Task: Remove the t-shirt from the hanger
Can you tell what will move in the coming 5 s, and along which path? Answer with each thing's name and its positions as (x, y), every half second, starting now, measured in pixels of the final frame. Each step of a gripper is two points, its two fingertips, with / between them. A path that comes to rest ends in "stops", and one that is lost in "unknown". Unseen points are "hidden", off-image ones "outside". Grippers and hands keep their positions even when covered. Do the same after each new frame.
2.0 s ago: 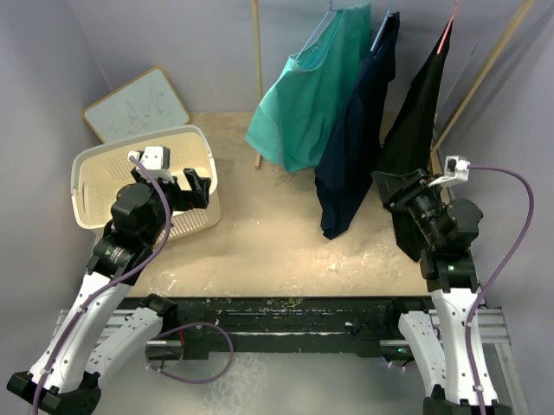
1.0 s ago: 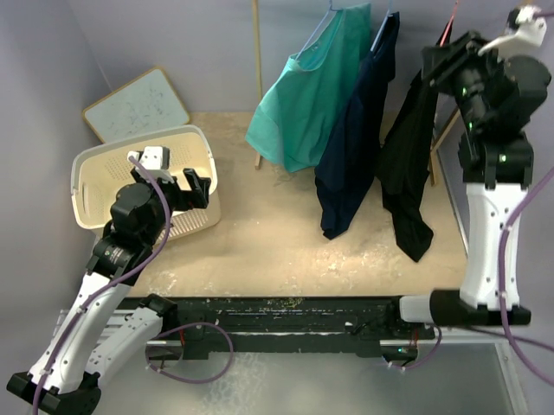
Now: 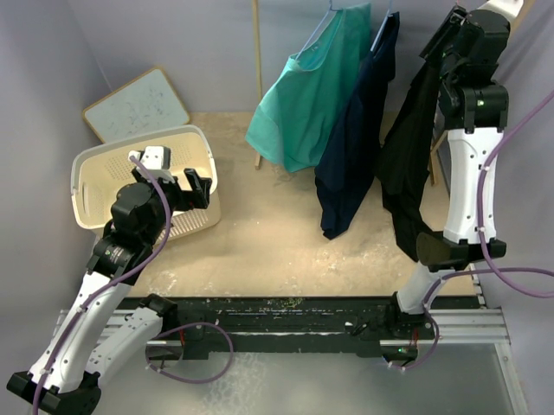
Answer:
black printed t-shirt: (410, 151) (410, 151) (412, 149) (416, 141) (419, 132) (407, 185) (376, 236) (351, 228) (335, 228) (329, 228) (320, 227)
pink wire hanger: (443, 45) (444, 45) (449, 44) (456, 43) (459, 42) (416, 108) (337, 181) (324, 175) (306, 172) (299, 169) (296, 166)
navy t-shirt: (355, 138) (355, 138) (355, 138) (355, 138) (355, 138) (354, 135) (350, 116) (354, 112) stops
robot's left gripper: (176, 177)/(209, 179) (177, 177)/(210, 179) (179, 177)/(212, 180) (179, 177)/(211, 180) (180, 176)/(212, 181) (197, 151)/(227, 166) (234, 140)/(252, 170) (239, 141)/(252, 176) (246, 120)/(257, 160) (263, 152)/(264, 178) (266, 172)/(266, 172)
robot's right gripper: (435, 37)/(452, 45) (432, 47)/(445, 52) (446, 48)/(447, 48) (456, 31)/(457, 31) (460, 41)/(461, 41) (423, 127)/(424, 127) (355, 200)/(355, 200) (356, 190)/(356, 190) (333, 180)/(333, 180) (324, 180)/(324, 180) (324, 180)/(323, 180)

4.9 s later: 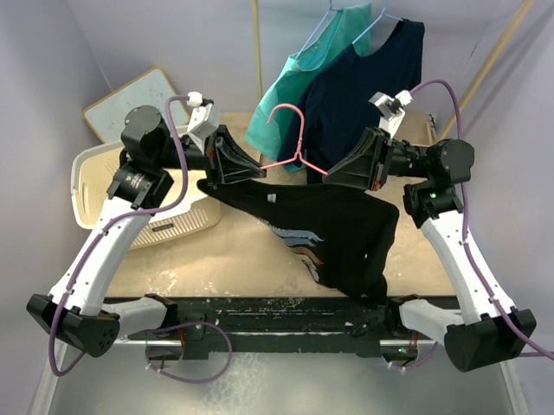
black printed t-shirt: (320, 227) (315, 227) (305, 223) (293, 212) (289, 221) (292, 218) (309, 223) (343, 237) (336, 246) stops
pink wire hanger: (296, 166) (293, 164) (281, 163) (271, 153) (268, 168) (242, 157) (199, 160) (209, 171) (278, 177) (305, 226) (307, 225)
robot's left gripper: (266, 170)/(266, 171) (264, 171)/(264, 171) (256, 171)/(256, 171) (243, 163)/(243, 163) (239, 178)/(239, 178) (220, 166)/(220, 166) (203, 181)/(203, 181) (223, 158)/(223, 158) (249, 191)/(249, 191) (265, 219)/(265, 219) (270, 214)/(270, 214)
robot's right gripper: (323, 180)/(323, 180) (322, 176)/(320, 169) (349, 159)/(368, 155) (355, 184)/(375, 179) (350, 182)/(356, 178) (385, 171)/(385, 171) (405, 178)/(405, 178) (380, 177)/(382, 177) (363, 188)/(374, 172) (366, 178)/(377, 159) (346, 199)/(355, 188)

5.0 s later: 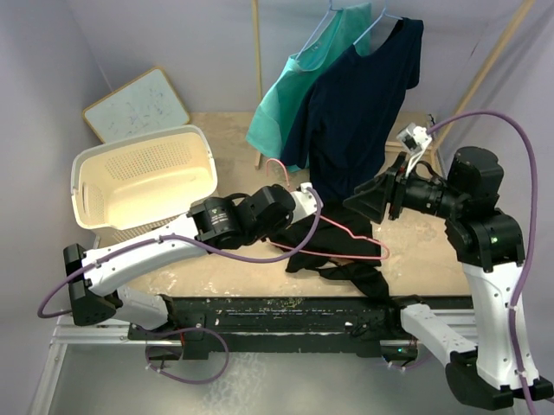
pink wire hanger: (307, 225) (315, 215) (325, 206) (350, 180) (418, 125) (451, 71) (457, 58) (463, 46) (457, 56) (452, 48) (455, 53)
robot's left gripper: (271, 213)/(271, 213) (278, 202)/(278, 202) (284, 194)/(284, 194) (262, 166)/(283, 190) (205, 166)/(241, 187) (226, 184)/(258, 206) (217, 186)/(248, 209) (226, 189)/(255, 213) (238, 193)/(265, 217) (252, 198)/(278, 225) (299, 221)/(317, 250)
robot's right gripper: (345, 201)/(354, 190) (339, 213)/(348, 203) (340, 212)/(343, 209) (360, 195)/(360, 195) (449, 143)/(450, 143) (447, 60)/(448, 60) (477, 53)/(477, 53) (471, 50)/(471, 50) (460, 63)/(460, 63) (442, 88)/(476, 99) (426, 173)/(457, 186)

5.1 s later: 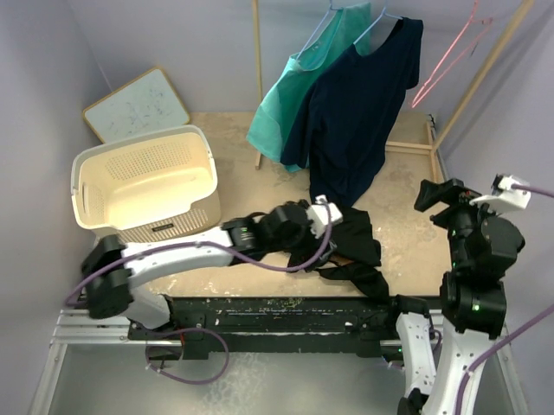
black printed t-shirt: (336, 246) (337, 246) (339, 245) (325, 226) (272, 167) (187, 116) (164, 176) (168, 186) stops
robot's left gripper: (309, 230)/(325, 258) (331, 239)/(347, 264) (330, 244)/(346, 268) (333, 254)/(333, 254) (256, 132)/(256, 132) (152, 88)/(155, 87) (156, 160)/(188, 154) (187, 159)/(187, 159) (185, 179)/(198, 181) stops
robot's right gripper: (425, 179)/(456, 193) (414, 189)/(443, 200) (412, 189)/(441, 199) (412, 188)/(441, 199) (409, 187)/(437, 198) (403, 182)/(429, 191) (400, 181)/(425, 189) (391, 153)/(396, 153) (337, 61)/(359, 62) (341, 51)/(365, 55) (338, 44)/(358, 48)

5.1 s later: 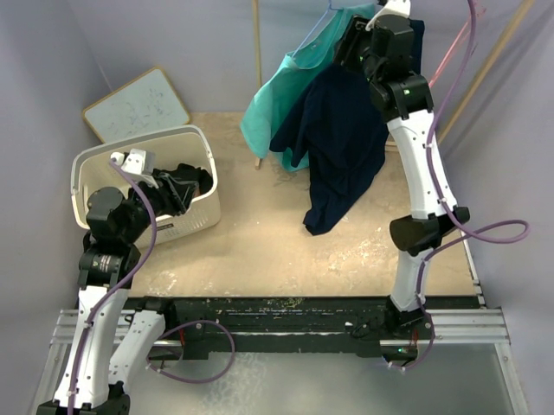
navy t-shirt: (349, 118) (357, 124) (364, 130) (367, 133) (371, 128) (378, 130) (369, 163) (327, 213) (294, 232) (289, 234) (288, 233)
light blue wire hanger: (374, 41) (384, 40) (388, 44) (396, 45) (407, 38) (408, 42) (378, 94) (313, 168) (295, 182) (293, 183) (289, 180)
robot's left gripper: (183, 179)/(197, 182) (184, 179)/(197, 182) (183, 179)/(197, 182) (180, 178)/(207, 185) (195, 178)/(219, 188) (197, 177)/(220, 188) (213, 165)/(231, 177) (260, 142)/(267, 167) (268, 150)/(268, 178) (278, 159)/(276, 180) (282, 174)/(282, 174)
robot's right gripper: (336, 45)/(356, 49) (349, 66)/(366, 70) (391, 80)/(403, 84) (394, 78)/(394, 78) (399, 69)/(400, 69) (414, 68)/(415, 68) (388, 144)/(389, 144) (345, 221)/(346, 221) (337, 228)/(338, 228) stops

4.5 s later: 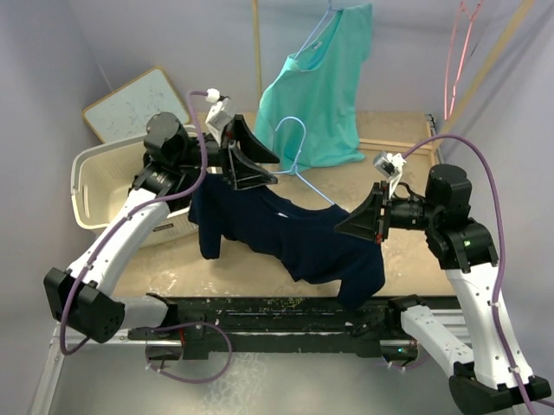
navy t-shirt: (289, 233) (288, 233) (267, 226) (253, 216) (275, 213) (276, 233) (263, 254) (260, 259) stops
light blue wire hanger: (293, 183) (289, 180) (267, 170) (246, 162) (248, 158) (252, 148) (262, 158) (288, 212) (305, 243) (308, 237) (319, 221)
robot's left gripper: (280, 160)/(277, 178) (282, 174)/(282, 174) (246, 163)/(246, 163) (235, 158)/(235, 158) (226, 169)/(226, 169) (222, 166)/(222, 166) (227, 160)/(227, 160) (267, 210)/(267, 210) (287, 238)/(287, 238) (289, 229)/(289, 229) (284, 210)/(288, 226)
robot's right gripper: (335, 227)/(335, 226) (334, 226)/(334, 226) (334, 209)/(344, 197) (353, 192)/(353, 192) (387, 176)/(388, 176) (372, 188)/(379, 188) (370, 184)/(385, 177) (363, 197)/(375, 174) (333, 212)/(339, 199) (333, 233)/(339, 221) (337, 226)/(337, 226)

